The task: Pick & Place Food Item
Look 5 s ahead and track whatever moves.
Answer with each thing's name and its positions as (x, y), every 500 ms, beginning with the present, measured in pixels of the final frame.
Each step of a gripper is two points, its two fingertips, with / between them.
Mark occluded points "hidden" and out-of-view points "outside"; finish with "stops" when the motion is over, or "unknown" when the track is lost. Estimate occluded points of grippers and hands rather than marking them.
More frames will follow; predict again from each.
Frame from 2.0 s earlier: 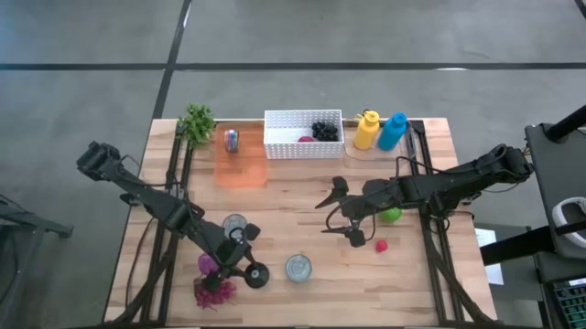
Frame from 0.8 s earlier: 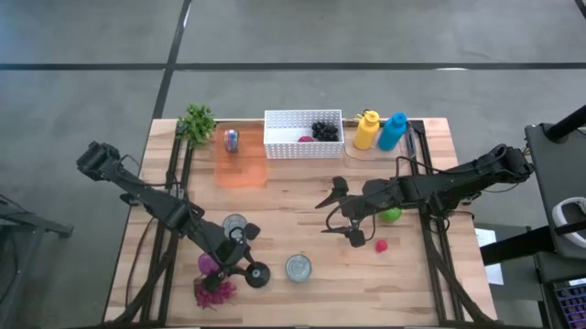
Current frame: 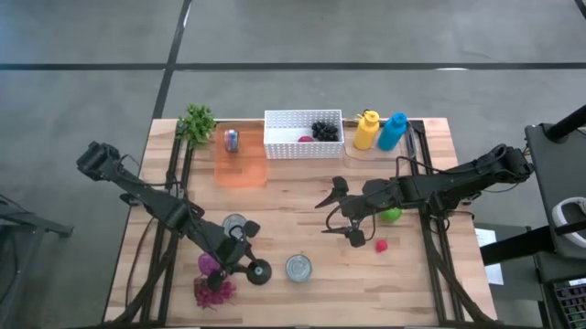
clear bottle with black cap: (260, 272) (259, 272) (259, 273) (260, 273) (260, 272) (261, 269) (266, 248) (282, 220) (305, 211) (324, 203) (322, 205)
robot's left gripper: (262, 270)/(258, 276) (263, 268)/(257, 277) (264, 267)/(257, 279) (265, 271)/(258, 280) (263, 273)/(260, 278) (262, 271)/(259, 276) (267, 242)/(265, 247) (282, 207)/(280, 212) (311, 198)/(308, 203) (331, 192)/(328, 196) (327, 195)/(325, 199)
robot's right gripper: (322, 231)/(316, 209) (322, 231)/(316, 209) (322, 231)/(316, 209) (322, 231)/(316, 209) (322, 231)/(316, 209) (323, 231)/(317, 208) (335, 225)/(329, 203) (344, 217)/(340, 193) (354, 212)/(350, 187) (360, 209)/(356, 187) (360, 210)/(356, 186)

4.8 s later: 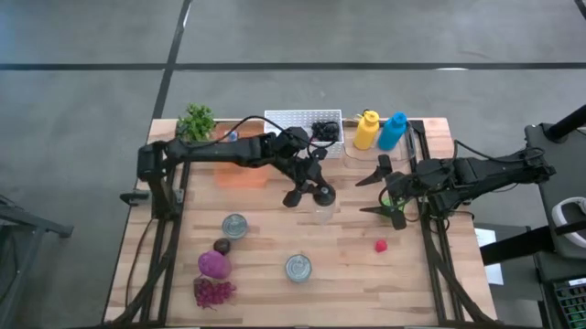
robot's left gripper: (329, 193)/(327, 197) (326, 195)/(323, 201) (328, 196)/(323, 206) (324, 184)/(318, 197) (304, 175)/(299, 188) (291, 184)/(289, 187) (277, 192)/(277, 192) (259, 196)/(259, 196) (254, 196)/(254, 197) stops
robot's right gripper: (360, 209)/(356, 187) (360, 210)/(356, 186) (360, 209)/(356, 187) (360, 210)/(356, 186) (360, 210)/(356, 186) (358, 212)/(354, 189) (346, 217)/(342, 194) stops

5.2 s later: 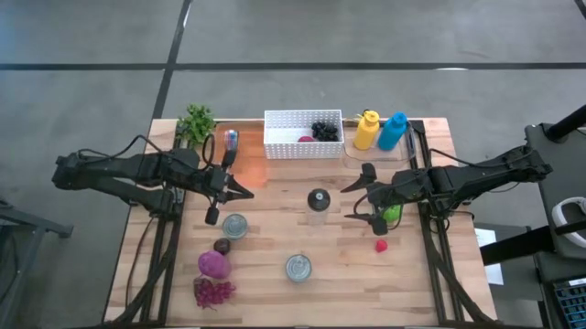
robot's right gripper: (345, 216)/(341, 193) (347, 218)/(344, 197) (344, 217)/(342, 195) (344, 213)/(343, 191) (337, 218)/(336, 194) (334, 213)/(336, 189) (334, 211)/(336, 187) (328, 212)/(330, 189) (321, 218)/(322, 195) (314, 221)/(315, 198) (311, 216)/(312, 193)

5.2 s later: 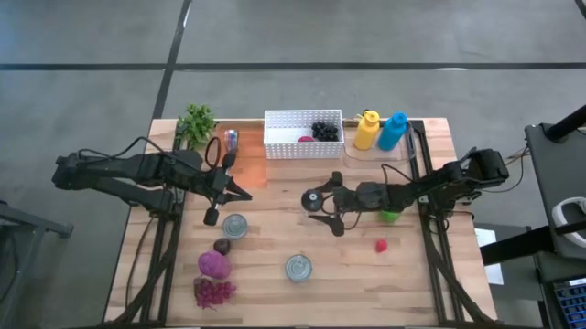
clear bottle with black cap: (312, 207) (312, 208) (311, 208) (311, 208) (311, 206) (316, 196) (325, 184) (348, 163) (359, 153) (361, 152) (370, 147)
robot's right gripper: (308, 216)/(309, 192) (307, 219)/(307, 195) (307, 216)/(307, 198) (307, 215)/(307, 198) (307, 214)/(306, 198) (307, 208)/(308, 192) (320, 189)/(324, 172) (343, 162)/(351, 148) (357, 153)/(367, 140) (356, 153)/(366, 140) (360, 149)/(371, 138)

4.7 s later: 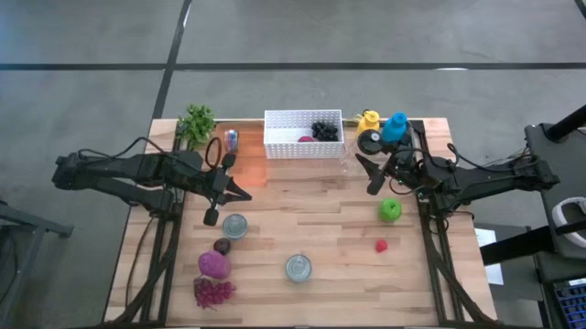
clear bottle with black cap: (361, 152) (376, 145) (394, 138) (403, 137) (403, 138) (400, 139) (396, 140) (393, 141) (391, 142) stops
robot's right gripper: (356, 154)/(366, 140) (367, 148)/(379, 138) (392, 131)/(408, 127) (400, 130)/(417, 129) (404, 130)/(421, 130) (403, 130)/(419, 131) (394, 132)/(411, 132) (389, 133)/(405, 134) stops

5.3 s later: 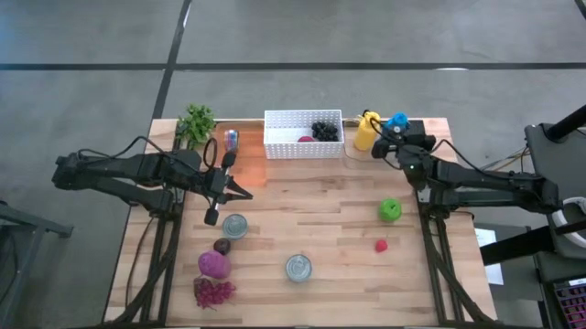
robot's left gripper: (253, 196)/(253, 198) (253, 196)/(253, 198) (253, 196)/(253, 198) (253, 196)/(253, 198) (253, 197)/(253, 198) (250, 198)/(250, 200) (230, 199)/(230, 200) (224, 206)/(225, 207) (236, 212)/(237, 213) (241, 219)/(242, 220) (243, 224)/(243, 225)
robot's right gripper: (383, 129)/(404, 127) (385, 122)/(407, 119) (378, 130)/(400, 122) (366, 152)/(385, 138) (358, 165)/(370, 152) (348, 178)/(354, 167) stops

